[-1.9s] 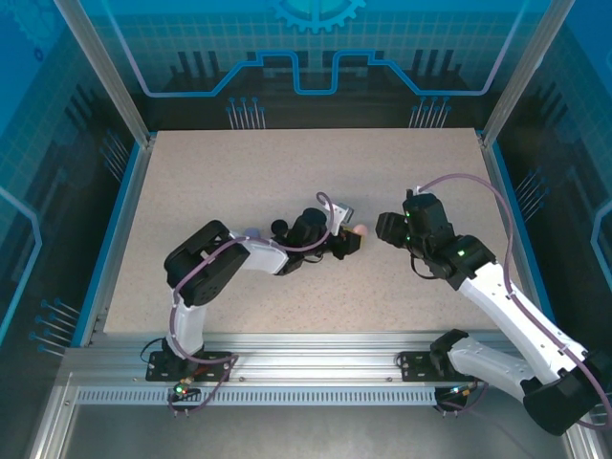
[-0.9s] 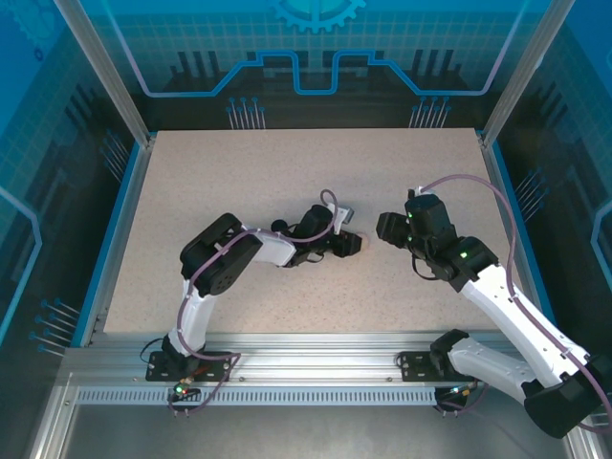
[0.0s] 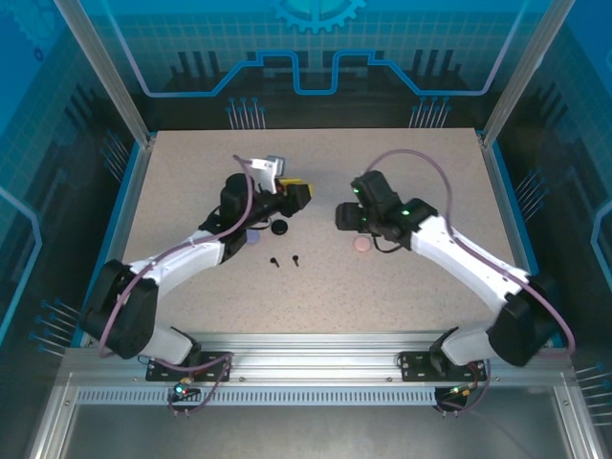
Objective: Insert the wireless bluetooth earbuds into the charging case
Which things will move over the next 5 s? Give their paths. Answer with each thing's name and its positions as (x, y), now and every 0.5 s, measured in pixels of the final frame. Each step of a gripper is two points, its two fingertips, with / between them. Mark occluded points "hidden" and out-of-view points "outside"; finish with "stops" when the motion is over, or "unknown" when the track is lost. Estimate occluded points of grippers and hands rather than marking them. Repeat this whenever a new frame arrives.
robot's left gripper: (301, 183)/(312, 186) (247, 182)/(264, 181) (217, 178)/(235, 172) (216, 178)/(234, 172) (216, 178)/(234, 172) (229, 182)/(245, 178) (260, 195)/(269, 194) (292, 206)/(300, 208) (308, 200)/(317, 204) (312, 196)/(319, 199) (316, 197)/(319, 198)
robot's right gripper: (343, 216)/(366, 217) (283, 217)/(305, 211) (268, 224)/(289, 216) (270, 229)/(289, 223) (271, 229)/(284, 225) (282, 223)/(295, 220) (322, 189)/(336, 193) (317, 187)/(329, 195) stops

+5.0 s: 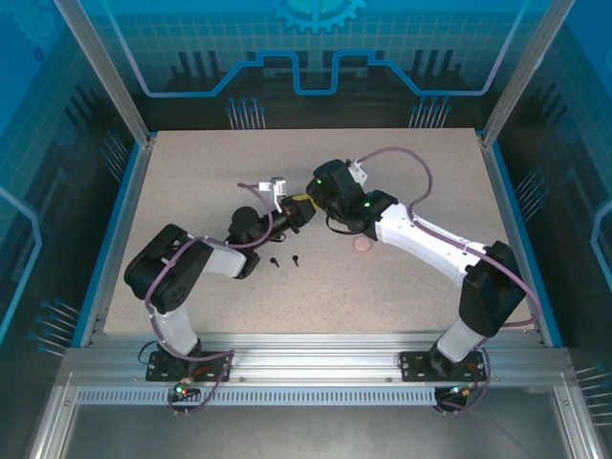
black round charging case: hidden (318, 194) (307, 189) (312, 193) (314, 197) (313, 196) (314, 194) stops
robot's left gripper: (316, 197)/(319, 198) (314, 197)/(316, 198) (303, 192)/(305, 194) (308, 196)/(310, 198) (311, 200)/(312, 202) (308, 198)/(309, 200) (309, 197)/(310, 200) (307, 193)/(308, 196) (302, 194)/(303, 196) (301, 193)/(302, 195) (307, 196)/(307, 199)
robot's right gripper: (316, 186)/(327, 196) (326, 166)/(345, 182) (350, 188)/(373, 193) (330, 196)/(350, 189) (320, 202)/(337, 193) (324, 195)/(339, 189) (342, 198)/(357, 195) (347, 210)/(362, 210) (333, 213)/(348, 213) (327, 202)/(341, 203) (338, 192)/(350, 192)

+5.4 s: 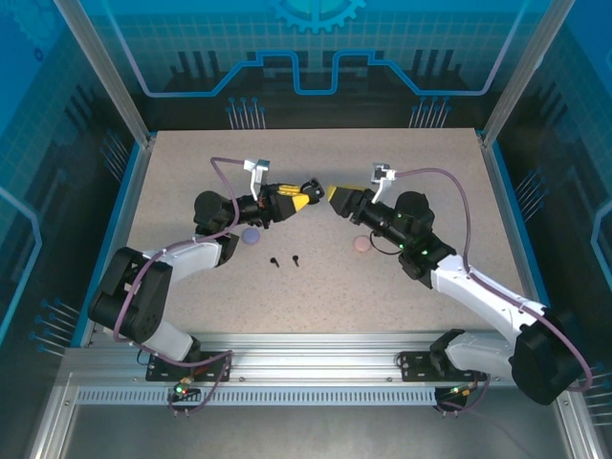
black round charging case: (312, 191) (311, 191) (310, 189) (309, 186) (312, 176) (325, 157) (325, 150) (317, 148) (307, 149) (298, 152) (296, 152)
robot's left gripper: (308, 194)/(307, 197) (308, 194)/(308, 197) (308, 193)/(308, 195) (307, 190)/(307, 193) (308, 188)/(308, 194) (294, 161)/(296, 167) (297, 139)/(300, 147) (294, 146)/(295, 151) (293, 152)/(294, 156) stops
robot's right gripper: (330, 188)/(339, 188) (321, 189)/(329, 189) (319, 187)/(323, 186) (319, 185)/(319, 185) (322, 176)/(322, 176) (340, 157)/(340, 157) (334, 147)/(335, 147) (324, 143)/(324, 143) (312, 144)/(312, 144) (306, 146)/(306, 146) (304, 148)/(304, 148)

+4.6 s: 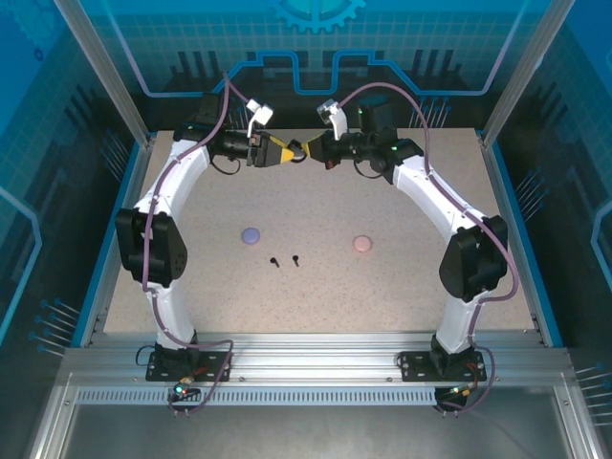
black round charging case: (296, 152) (295, 152) (295, 152) (293, 152) (290, 151) (284, 152) (265, 157) (248, 160) (237, 167) (224, 167) (218, 163)
robot's left gripper: (292, 153)/(293, 157) (293, 154)/(293, 157) (292, 156)/(293, 158) (293, 157)/(293, 159) (295, 162)/(296, 163) (283, 157)/(285, 160) (264, 162)/(267, 166) (248, 165)/(252, 168) (240, 174)/(245, 177) (224, 173)/(229, 175) (219, 169)/(225, 170)
robot's right gripper: (304, 147)/(304, 147) (303, 148)/(303, 148) (301, 148)/(301, 148) (301, 148)/(301, 148) (298, 152)/(310, 142) (330, 168)/(348, 157) (324, 201)/(352, 190) (344, 188)/(380, 182) (303, 223)/(333, 211) (277, 249)/(292, 242) (267, 253)/(278, 247)

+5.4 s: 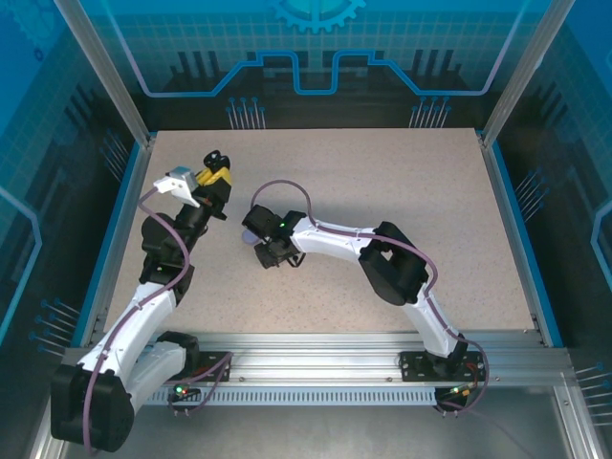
black round charging case: (217, 162) (217, 161) (217, 162) (217, 162) (223, 162) (232, 162) (250, 166) (269, 172) (280, 175) stops
robot's left gripper: (219, 168)/(224, 169) (219, 168)/(225, 169) (219, 168)/(225, 169) (219, 168)/(225, 169) (222, 168)/(227, 169) (231, 167)/(236, 169) (250, 172)/(255, 175) (271, 176)/(275, 181) (280, 178)/(284, 183) stops
robot's right gripper: (267, 259)/(278, 253) (270, 262)/(280, 257) (270, 261)/(279, 257) (271, 261)/(276, 258) (270, 254)/(274, 252) (283, 212)/(285, 211) (298, 173)/(301, 172) (303, 147)/(306, 146) (297, 151)/(299, 149) (279, 164)/(281, 163) (279, 170)/(280, 168)

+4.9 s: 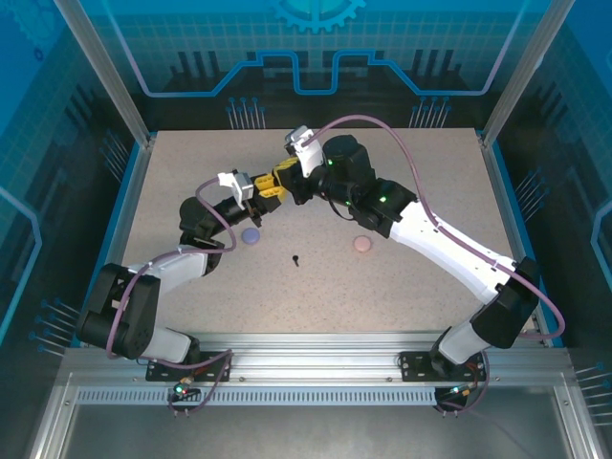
robot's right gripper: (279, 170)/(281, 168) (278, 169)/(280, 168) (280, 170)/(281, 169) (278, 173)/(279, 172) (278, 173)/(278, 173) (284, 163)/(284, 163) (285, 168)/(285, 168) (284, 169)/(285, 169) (284, 173)/(284, 173) (284, 180)/(285, 179) (268, 167)/(291, 151)

